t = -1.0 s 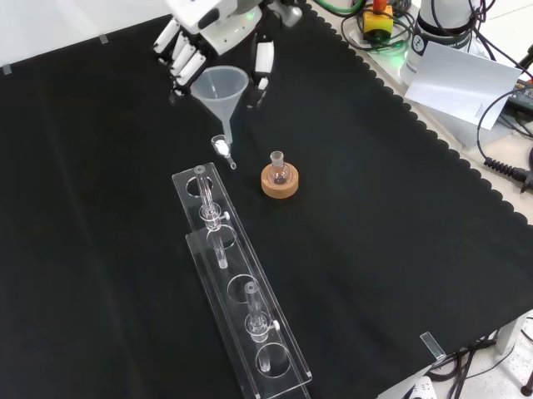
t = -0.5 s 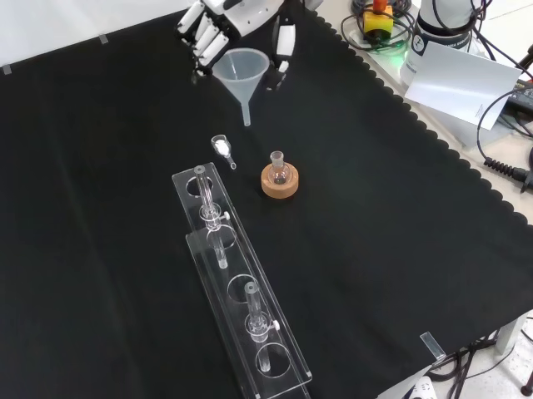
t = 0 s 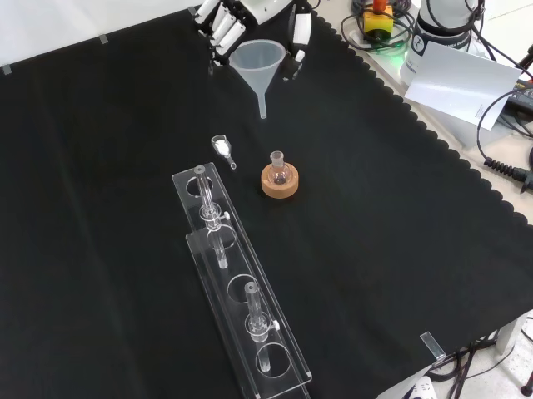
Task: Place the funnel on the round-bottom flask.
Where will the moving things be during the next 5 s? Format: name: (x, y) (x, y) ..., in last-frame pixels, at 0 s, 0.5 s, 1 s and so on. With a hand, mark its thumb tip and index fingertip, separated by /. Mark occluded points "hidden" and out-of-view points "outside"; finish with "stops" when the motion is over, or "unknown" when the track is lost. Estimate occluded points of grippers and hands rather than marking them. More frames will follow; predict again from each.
translucent plastic funnel: (258, 68) (267, 61) (263, 70) (259, 79) (258, 88) (261, 98) (270, 107) (274, 112) (275, 116) (275, 120) (273, 122)
white five-fingered robot hand: (286, 79)/(227, 67) (295, 71)/(236, 58) (289, 80)/(234, 69) (284, 90)/(231, 79) (282, 99)/(231, 90) (286, 109)/(236, 100) (295, 117)/(246, 110) (299, 122)/(250, 114) (300, 126)/(251, 119) (300, 131)/(250, 123) (298, 133)/(249, 126)

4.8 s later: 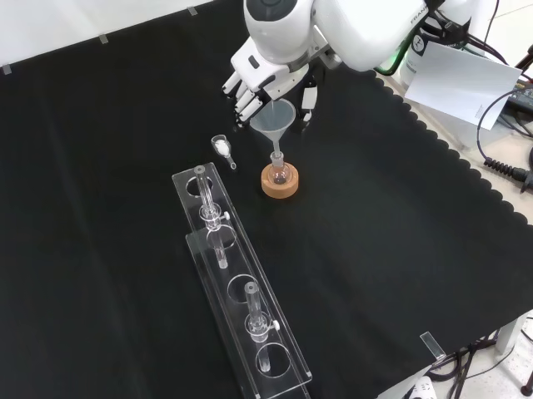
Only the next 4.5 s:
translucent plastic funnel: (273, 121) (273, 124) (274, 126) (274, 127) (273, 131) (272, 136) stops
white five-fingered robot hand: (298, 132)/(249, 125) (297, 135)/(248, 127) (298, 136)/(249, 129) (298, 137)/(250, 131) (299, 140)/(249, 134) (300, 145)/(245, 140) (301, 148)/(239, 145) (301, 145)/(228, 144) (296, 124)/(226, 117) (276, 86)/(217, 75)

